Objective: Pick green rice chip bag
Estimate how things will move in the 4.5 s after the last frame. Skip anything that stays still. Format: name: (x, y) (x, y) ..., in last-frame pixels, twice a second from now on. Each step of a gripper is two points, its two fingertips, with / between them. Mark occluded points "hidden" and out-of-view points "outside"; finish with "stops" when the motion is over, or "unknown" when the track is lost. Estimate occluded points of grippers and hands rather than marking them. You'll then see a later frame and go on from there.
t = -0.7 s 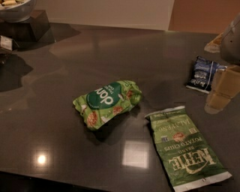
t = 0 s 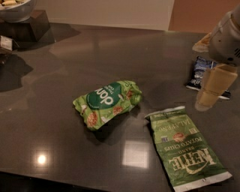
green rice chip bag: (107, 103) (107, 103) (107, 103) (107, 103) (107, 103) (107, 103) (108, 103) (109, 102) (115, 100) (122, 94)
robot gripper: (194, 49)/(201, 109) (168, 52)/(180, 107) (145, 56)/(162, 108) (125, 61)/(146, 110) (110, 69)/(136, 114) (102, 76)/(131, 118) (103, 84)/(125, 115) (109, 90)/(121, 109) (116, 89)/(126, 104) (124, 82)/(134, 96)

